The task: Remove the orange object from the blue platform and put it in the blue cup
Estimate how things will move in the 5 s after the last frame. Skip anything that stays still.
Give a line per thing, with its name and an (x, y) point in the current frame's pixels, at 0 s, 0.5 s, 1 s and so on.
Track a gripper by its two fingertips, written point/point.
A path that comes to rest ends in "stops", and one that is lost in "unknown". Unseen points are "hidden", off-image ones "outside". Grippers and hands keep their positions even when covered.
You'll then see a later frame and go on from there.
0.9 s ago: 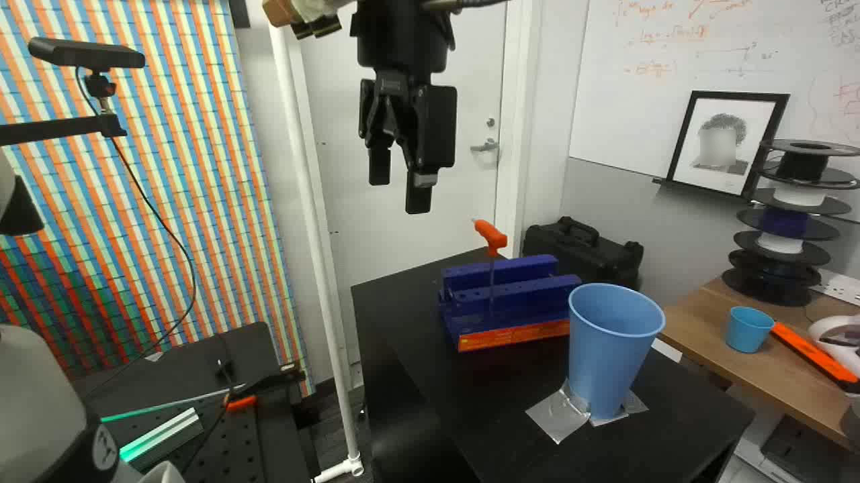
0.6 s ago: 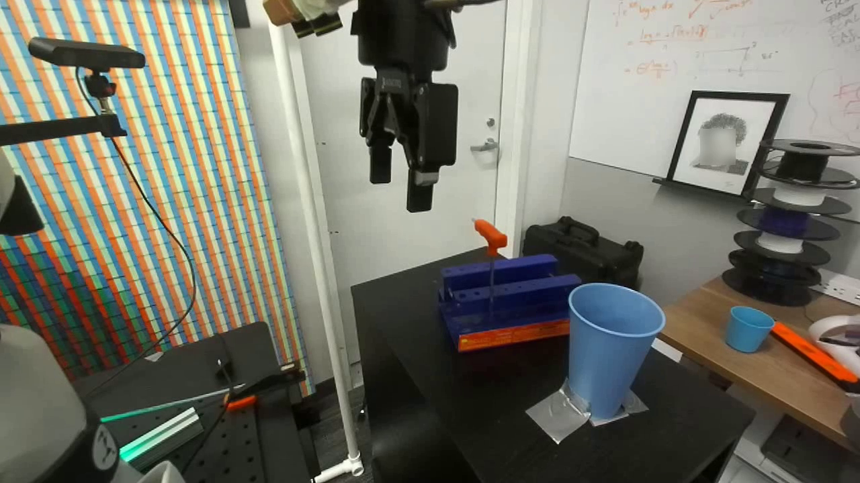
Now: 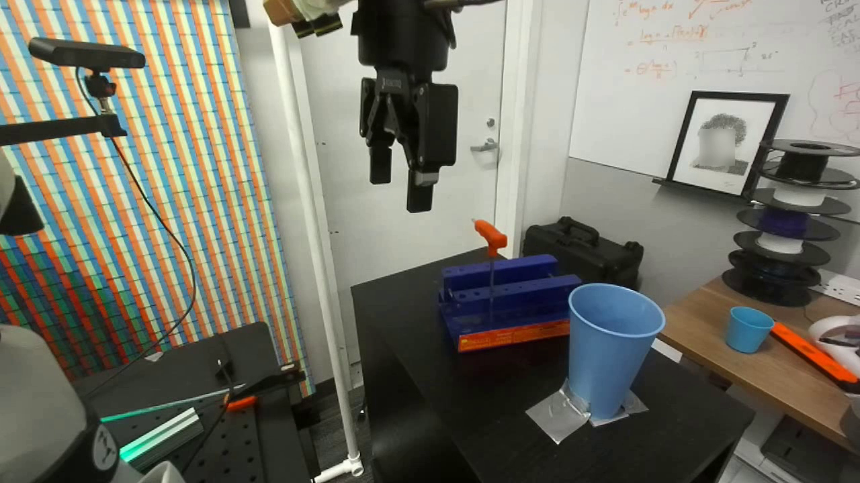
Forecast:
orange T-handle hex key: (490, 255) (490, 255) (490, 255) (490, 255) (490, 255) (493, 256) (497, 257) (501, 258) (495, 237) (489, 216) (483, 196)
blue and orange tool rack: (509, 303) (509, 303) (509, 303) (509, 303) (509, 303) (510, 303) (512, 303) (513, 303) (511, 295) (509, 286) (507, 282)
gripper: (419, 211)/(382, 187) (430, 220)/(381, 195) (523, 211)/(442, 199) (574, 210)/(498, 206) (538, 230)/(466, 219) (556, 225)/(482, 225) (543, 235)/(477, 236) (521, 251)/(494, 251) (518, 247)/(502, 247) (509, 217)/(494, 217) (492, 179)/(477, 180)

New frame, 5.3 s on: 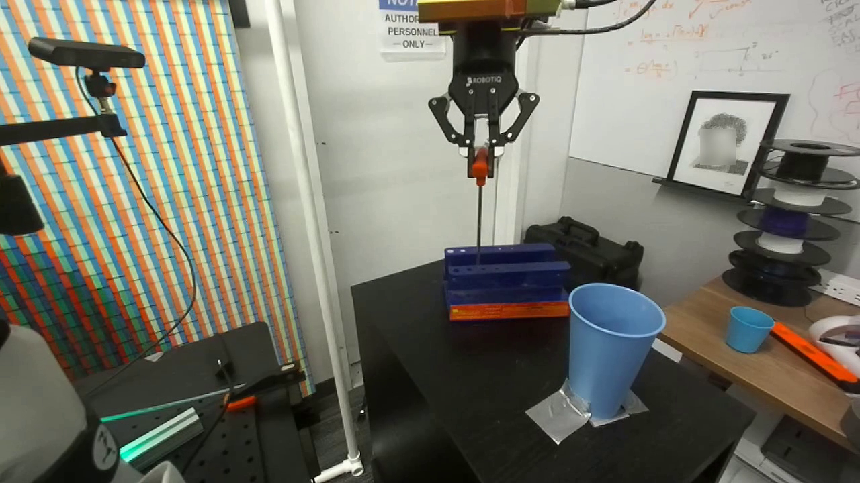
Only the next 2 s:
orange T-handle hex key: (480, 186) (515, 130) (542, 184) (569, 246) (589, 291)
gripper: (491, 179)/(475, 179) (523, 118)/(505, 120) (611, 109)/(586, 112) (603, 194)/(582, 189) (622, 221)/(573, 207)

